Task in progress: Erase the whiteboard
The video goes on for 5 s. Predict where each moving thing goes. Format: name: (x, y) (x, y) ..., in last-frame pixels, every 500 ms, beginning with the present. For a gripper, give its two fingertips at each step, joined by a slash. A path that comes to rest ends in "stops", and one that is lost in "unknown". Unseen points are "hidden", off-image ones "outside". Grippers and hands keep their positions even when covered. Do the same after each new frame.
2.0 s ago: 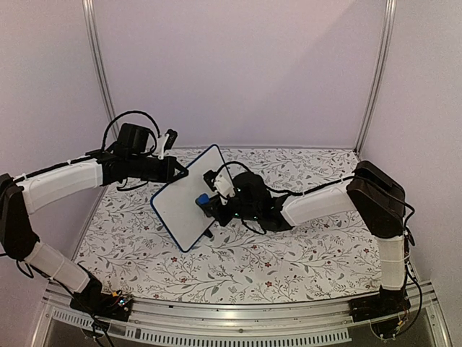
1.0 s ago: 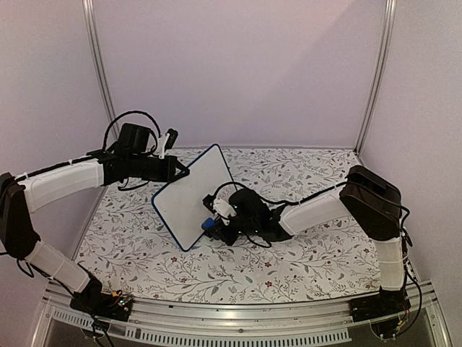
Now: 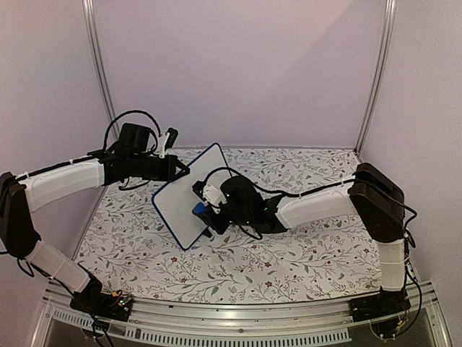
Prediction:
blue eraser: (201, 213) (213, 211) (216, 213) (217, 217) (217, 218) (216, 220) (215, 222) (215, 223) (215, 198) (215, 189) (219, 208)
robot's right gripper: (202, 213)/(205, 210) (218, 217)/(221, 214) (209, 201)/(213, 198) (213, 213)/(217, 210) (217, 221)/(220, 218) (210, 216)/(213, 212) (208, 211)/(211, 208) (215, 225)/(218, 221) (221, 207)/(224, 204) (213, 191)/(216, 188) (220, 212)/(223, 209)

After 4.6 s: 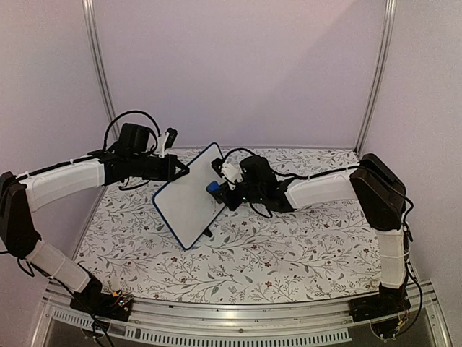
blue eraser: (214, 191) (220, 210) (222, 213) (221, 208) (216, 189) (225, 211) (221, 195) (220, 192) (226, 205) (222, 183) (223, 184)
robot's right gripper: (214, 194)/(217, 190) (220, 213)/(223, 210) (222, 215)/(225, 212) (222, 212)/(225, 209) (213, 185)/(217, 182) (225, 214)/(229, 211) (223, 201)/(226, 198) (219, 192)/(222, 189) (228, 211)/(231, 209) (221, 182)/(225, 179) (220, 187)/(223, 184)

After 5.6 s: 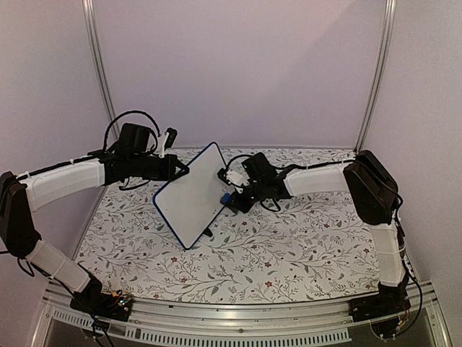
blue eraser: (227, 202) (226, 193) (228, 190) (231, 193) (231, 190) (230, 181) (232, 190) (233, 191) (235, 191) stops
robot's right gripper: (228, 204)/(231, 201) (230, 204)/(233, 201) (226, 190)/(229, 187) (235, 196)/(238, 193) (234, 193)/(237, 190) (229, 179)/(233, 176) (236, 196)/(238, 193) (235, 193)/(238, 191) (232, 180)/(235, 177) (238, 193)/(241, 190) (237, 196)/(240, 193)

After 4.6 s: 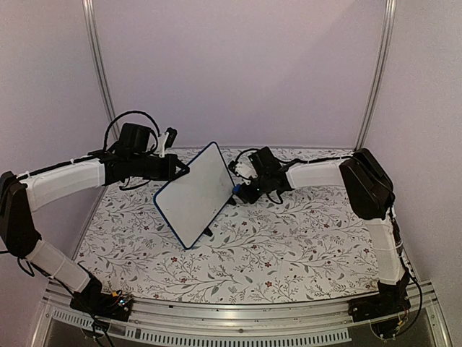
blue eraser: (238, 192) (238, 193) (228, 189) (222, 187) (232, 192) (233, 193) (228, 185) (216, 181) (223, 180) (247, 176) (269, 181)
robot's right gripper: (239, 194)/(242, 192) (237, 196)/(240, 193) (228, 194)/(231, 190) (221, 187)/(224, 183) (234, 199)/(237, 196) (235, 194)/(238, 190) (226, 187)/(229, 183) (223, 185)/(226, 182) (200, 186)/(203, 183) (229, 184)/(233, 181) (278, 181)/(282, 181)

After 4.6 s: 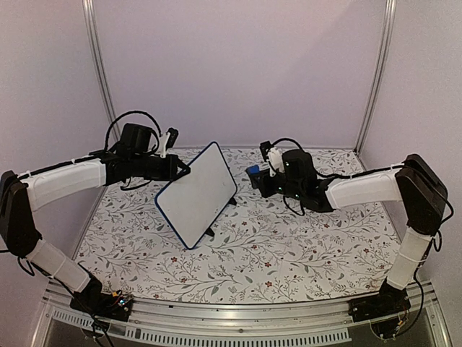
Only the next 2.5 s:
blue eraser: (253, 175) (275, 183) (296, 191) stops
robot's left gripper: (188, 171)/(189, 171) (186, 174)/(191, 173) (183, 174)/(194, 173) (176, 170)/(191, 169) (151, 148)/(173, 146) (112, 158)/(136, 156)
robot's right gripper: (252, 176)/(256, 175) (290, 182)/(295, 182) (287, 190)/(300, 192) (288, 188)/(307, 192) (300, 154)/(323, 158) (336, 166)/(361, 165)

